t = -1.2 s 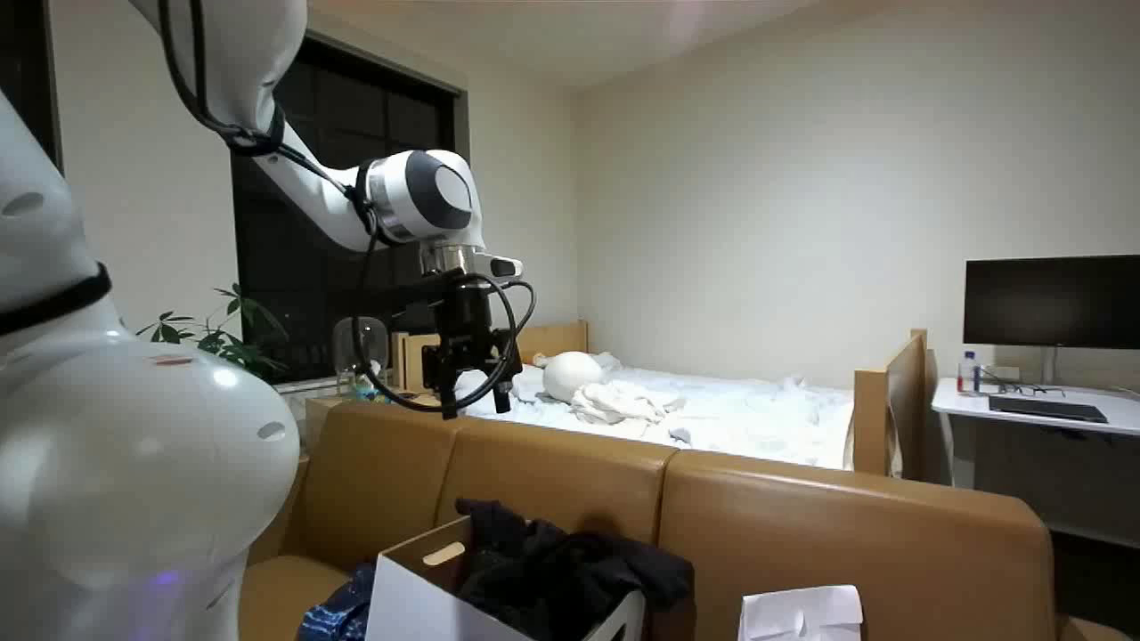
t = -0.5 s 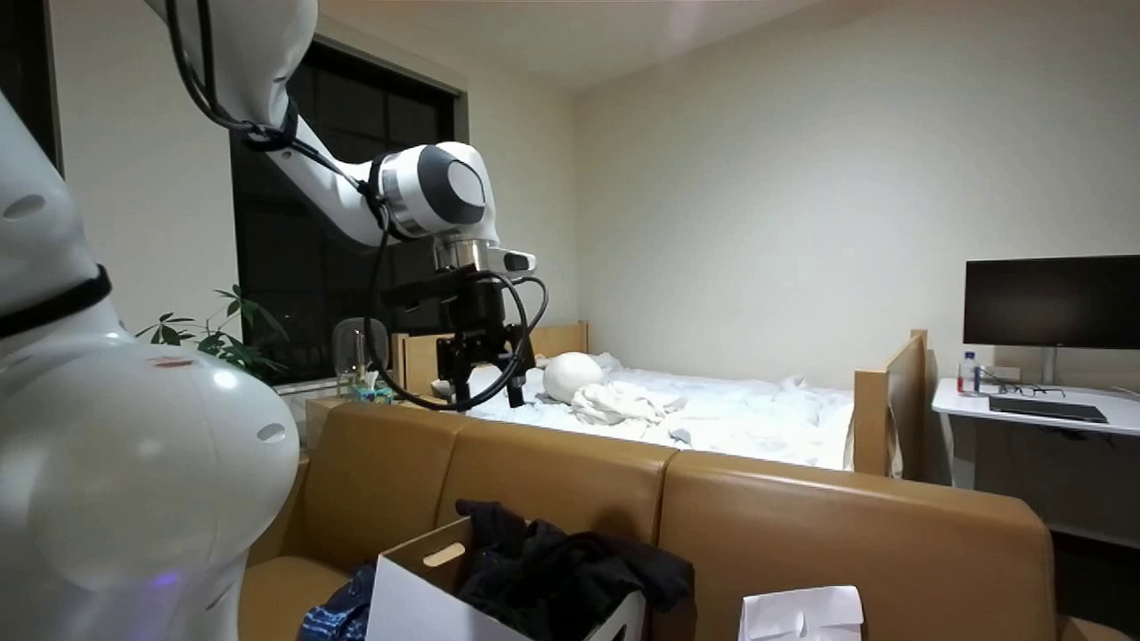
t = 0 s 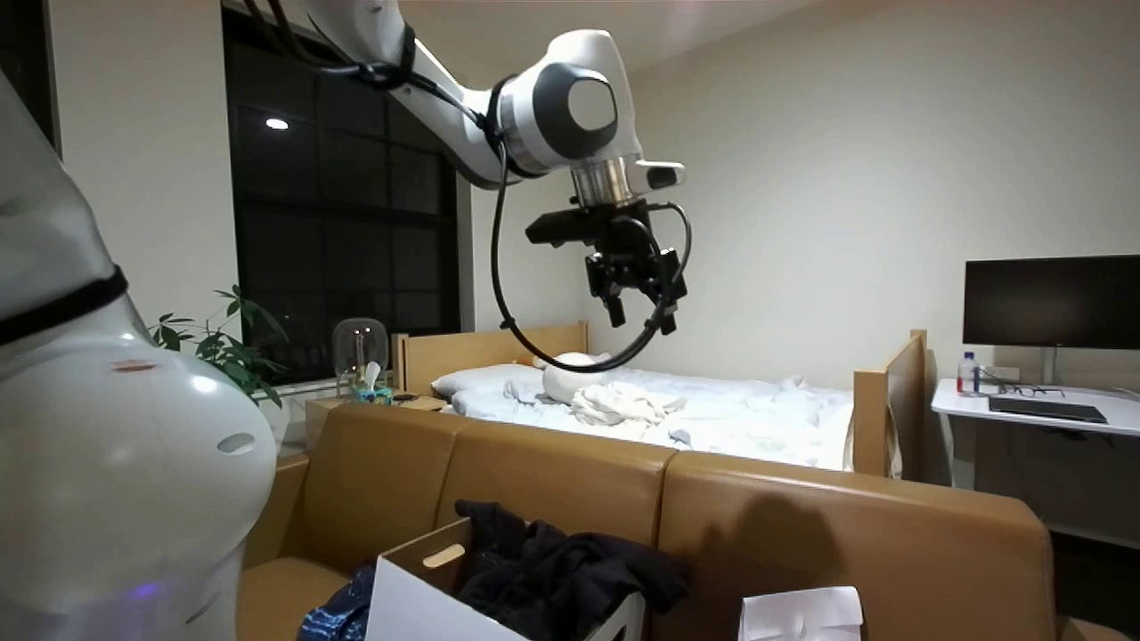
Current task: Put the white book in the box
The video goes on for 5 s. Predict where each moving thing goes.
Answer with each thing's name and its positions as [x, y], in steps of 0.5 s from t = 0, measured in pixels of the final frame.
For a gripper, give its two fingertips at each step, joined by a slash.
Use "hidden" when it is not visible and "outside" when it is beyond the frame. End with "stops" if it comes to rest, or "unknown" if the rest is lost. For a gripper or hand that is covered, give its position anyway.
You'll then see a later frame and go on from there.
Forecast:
white book with black lettering: [802, 623] [802, 623] [802, 623] [802, 623] [802, 623] [802, 623] [791, 623] [802, 628] [822, 626] [825, 614] [785, 600]
gripper: [669, 333]/[624, 326] [717, 367]/[674, 351] [762, 395]/[717, 378] [807, 520]/[765, 492] [807, 529]/[766, 501] [812, 634]/[770, 604] outside/[759, 637] outside outside [805, 627]/[801, 625] [775, 583]/[771, 582]

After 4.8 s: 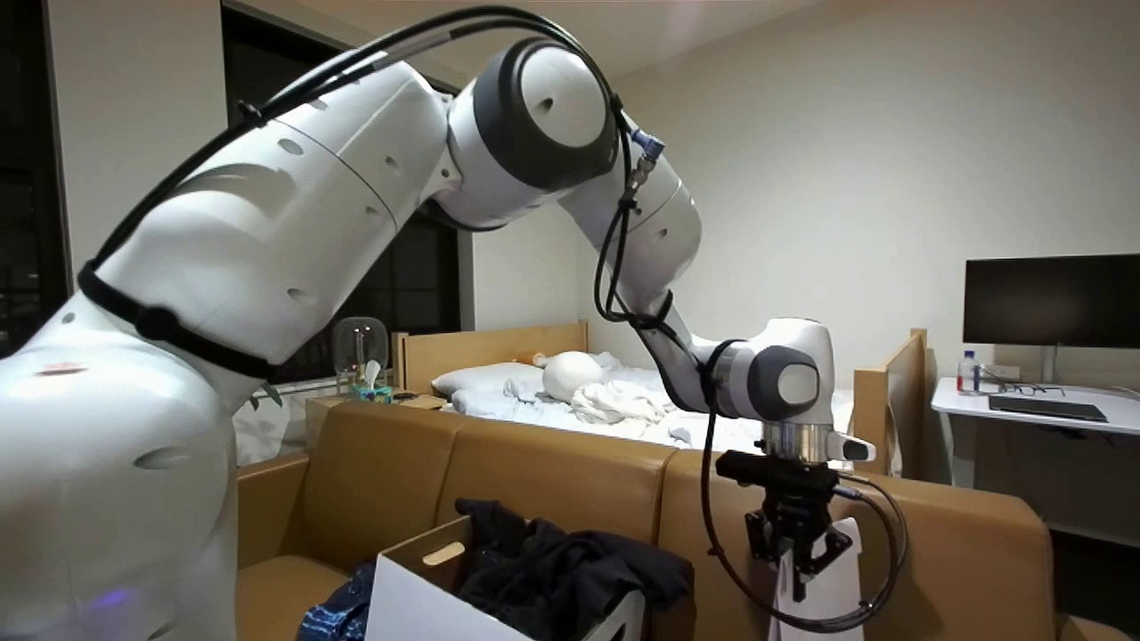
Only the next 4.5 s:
white book with black lettering: [816, 602] [740, 593] [675, 542] [588, 485] [563, 493] [538, 502] [517, 515] [525, 547] [544, 547] [563, 547]
gripper: [797, 600]/[793, 599] [742, 555]/[738, 554] [701, 476]/[697, 476] [600, 408]/[596, 407] [522, 434]/[519, 433] [523, 438]/[521, 438] [539, 450]/[536, 450] [558, 488]/[552, 486] [594, 497]/[565, 483] [640, 457]/[591, 442]

